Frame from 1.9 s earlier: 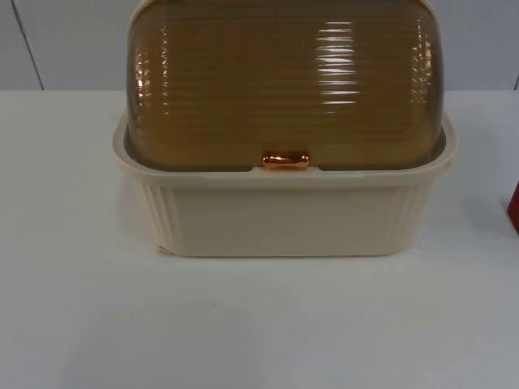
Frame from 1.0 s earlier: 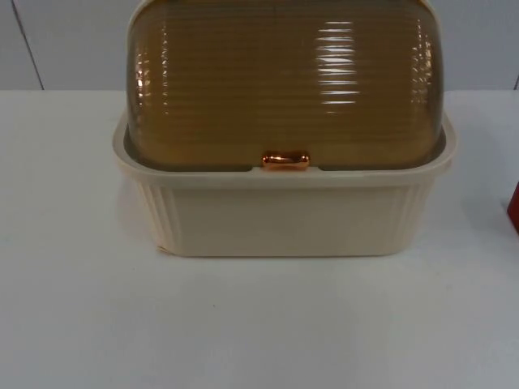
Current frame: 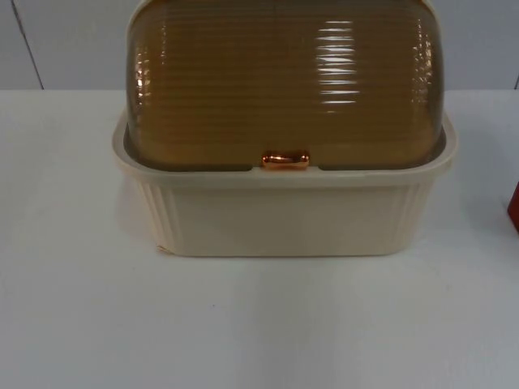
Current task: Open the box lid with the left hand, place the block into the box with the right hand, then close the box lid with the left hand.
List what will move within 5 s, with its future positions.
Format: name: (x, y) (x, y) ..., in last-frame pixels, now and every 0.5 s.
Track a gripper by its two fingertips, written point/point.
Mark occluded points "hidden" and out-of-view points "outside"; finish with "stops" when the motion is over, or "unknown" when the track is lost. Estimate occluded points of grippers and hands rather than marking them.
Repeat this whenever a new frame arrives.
robot's left gripper: outside outside outside/(221, 88) (320, 18)/(304, 134) (292, 92)/(289, 194) (308, 191)/(307, 207) (297, 176)/(297, 176) (307, 158)/(307, 158) (307, 188)/(307, 188) (290, 178)/(290, 178) (287, 181)/(287, 181)

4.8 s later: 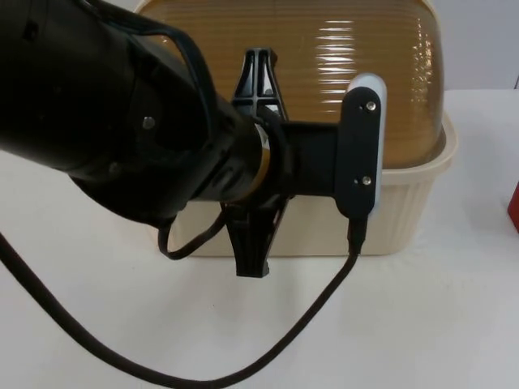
amber translucent box lid: (285, 83) (285, 82) (285, 81) (285, 79) (285, 73) (285, 58) (285, 40) (285, 28) stops
robot's left gripper: (285, 176)/(285, 176) (288, 182)/(288, 182) (283, 181)/(283, 181) (275, 179)/(275, 179) (280, 161)/(280, 161) (291, 141)/(291, 141) (284, 108)/(284, 108) (278, 66)/(278, 66) (269, 39)/(269, 39) (253, 16)/(253, 16) outside

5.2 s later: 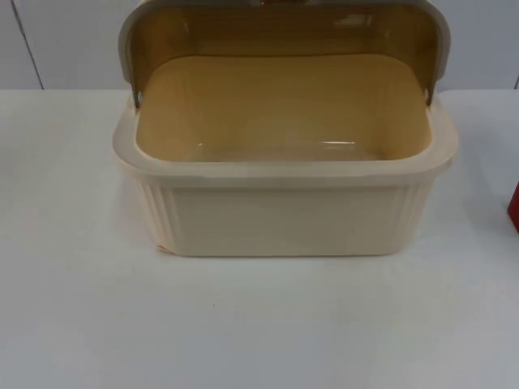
robot's right gripper: outside outside outside outside outside outside outside outside (512, 204)/outside outside outside

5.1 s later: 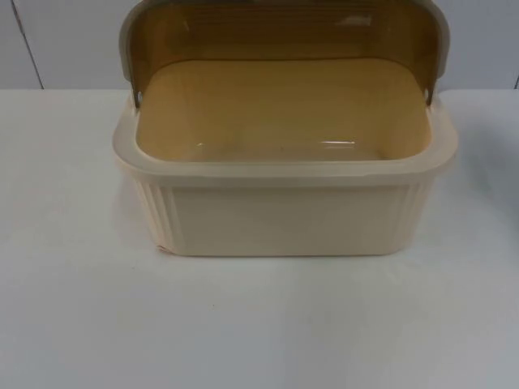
red block: hidden hidden hidden hidden hidden (338, 78) (324, 122) (307, 157) (302, 152) stops
robot's right gripper: outside outside outside outside (326, 4)/outside (315, 98)/(351, 85) (307, 129)/(341, 117) (293, 110)/(357, 93) (312, 100)/(379, 82) outside outside

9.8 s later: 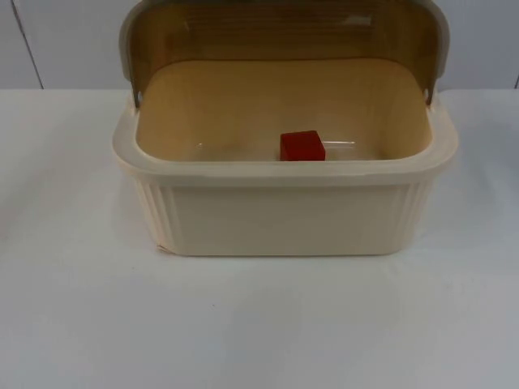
amber translucent box lid: (285, 31) (285, 31) (285, 31) (285, 30) (285, 31) (285, 45) (285, 82) stops
robot's left gripper: outside outside outside outside (306, 8)/(306, 8) (303, 74)/(303, 74) (302, 169)/(302, 169) (317, 18)/(317, 18) outside outside outside

